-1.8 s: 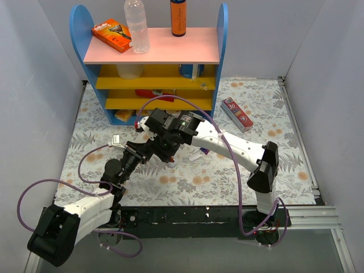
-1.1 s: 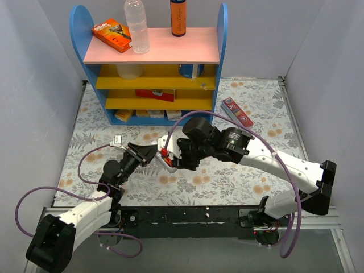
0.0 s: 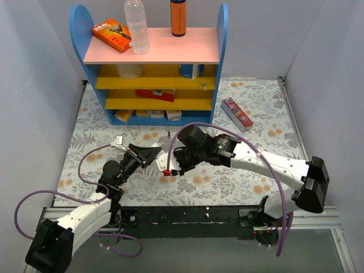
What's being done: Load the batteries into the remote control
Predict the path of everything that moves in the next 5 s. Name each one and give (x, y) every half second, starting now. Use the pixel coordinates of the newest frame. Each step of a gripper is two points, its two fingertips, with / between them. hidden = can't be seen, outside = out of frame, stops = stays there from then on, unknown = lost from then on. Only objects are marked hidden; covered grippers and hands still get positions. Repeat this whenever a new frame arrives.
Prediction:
robot's right gripper: (172, 170)/(170, 166) (171, 170)/(170, 167) (169, 170)/(169, 170) (167, 169)/(167, 169) (166, 169)/(166, 169) (163, 171)/(163, 167) (164, 160)/(166, 148) (164, 164)/(168, 154) (161, 164)/(165, 156) (161, 162)/(164, 156) (172, 155)/(181, 142)

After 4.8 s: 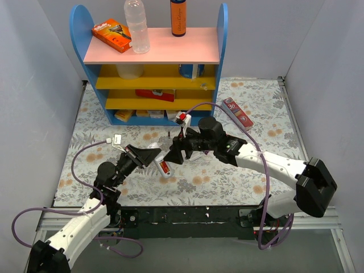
white battery cover: (195, 156) (195, 156) (195, 156) (195, 156) hidden hidden hidden hidden (187, 165) hidden (172, 148)
robot's right gripper: (164, 158)/(169, 149) (180, 155)/(191, 144) (186, 157)/(198, 148) (190, 165)/(201, 157) (193, 167)/(202, 157) (192, 164)/(198, 153) (191, 168)/(195, 159) (191, 170)/(194, 163) (190, 169)/(192, 165) (191, 167)/(193, 163) (186, 159)/(188, 155)

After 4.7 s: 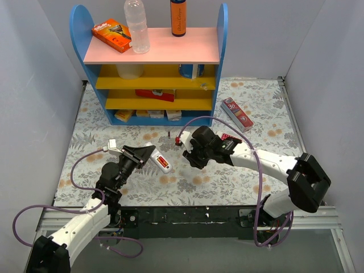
white battery cover: hidden (172, 148) hidden hidden hidden hidden (160, 158) (160, 159) hidden hidden (159, 158)
robot's right gripper: (191, 165)/(193, 161) (178, 154)/(180, 150) (168, 160)/(170, 156) (166, 159)/(168, 155) (166, 162)/(168, 157) (166, 159)/(168, 155) (164, 160)/(167, 156) (163, 160)/(166, 156) (163, 161)/(166, 156) (160, 163)/(167, 152) (165, 162)/(175, 149)

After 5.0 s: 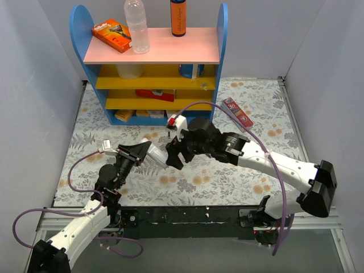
white remote control: (155, 154) (155, 154) (155, 155) (155, 155) (156, 155) (159, 158) (161, 161) (161, 160) hidden hidden (225, 172)
white battery cover: (159, 158) (160, 159) (160, 160) (159, 160) (160, 160) (162, 163) (164, 166) hidden hidden hidden (226, 177)
robot's left gripper: (149, 143)/(150, 141) (150, 144)/(150, 142) (151, 144)/(150, 143) (151, 143)/(151, 142) (153, 143)/(152, 142) (154, 145)/(154, 144) (155, 149)/(156, 147) (153, 148)/(154, 147) (146, 150)/(153, 142) (115, 132)/(129, 127) (101, 133)/(120, 128)
robot's right gripper: (166, 162)/(176, 149) (166, 163)/(173, 153) (163, 165)/(167, 159) (164, 165)/(165, 163) (164, 167)/(166, 162) (164, 160)/(170, 149) (151, 160)/(161, 147) (154, 167)/(161, 158) (158, 166)/(165, 158) (200, 172)/(208, 166) (221, 176)/(230, 174)

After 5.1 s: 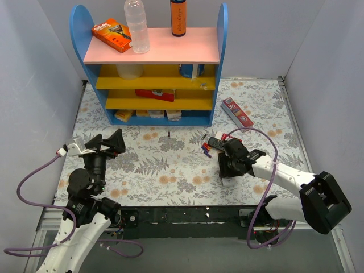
black remote control: (227, 148) (227, 148) (227, 148) (227, 148) (227, 149) (227, 149) (226, 151) (224, 155) (223, 153) (216, 148) (200, 140)
robot's left gripper: (100, 134)/(119, 128) (100, 134)/(119, 129) (101, 134)/(120, 129) (101, 134)/(121, 129) (101, 134)/(121, 129) (101, 134)/(121, 129) (102, 134)/(122, 129) (102, 134)/(122, 129) (103, 133)/(123, 129) (123, 131)/(142, 133) (160, 135)/(171, 144)
robot's right gripper: (221, 175)/(230, 174) (218, 174)/(231, 173) (218, 170)/(236, 169) (220, 152)/(238, 151) (222, 145)/(238, 145) (217, 142)/(231, 141) (216, 148)/(228, 145) (218, 157)/(228, 153) (215, 153)/(224, 148) (212, 146)/(220, 141) (193, 140)/(199, 135)

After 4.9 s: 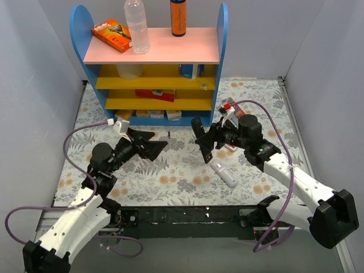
black remote control: (202, 140) (189, 142) (185, 144) (183, 145) (184, 141) (178, 143) (178, 146) (179, 146) (179, 145) (170, 141) (165, 144)
robot's left gripper: (154, 133)/(167, 141) (179, 145)/(184, 156) (187, 149)/(187, 162) (191, 154)/(191, 164) (186, 150)/(189, 158) (171, 151)/(177, 158) (168, 154)/(174, 162) (166, 153)/(172, 161) (149, 139)/(168, 146) (150, 144)/(157, 140) (154, 137)/(157, 135)
robot's right gripper: (196, 140)/(202, 136) (184, 144)/(185, 137) (182, 147)/(182, 140) (180, 149)/(180, 142) (180, 147)/(184, 135) (185, 129)/(197, 121) (179, 138)/(187, 134) (181, 141)/(183, 140) (188, 141)/(190, 141) (186, 138)/(186, 138) (179, 144)/(179, 144)

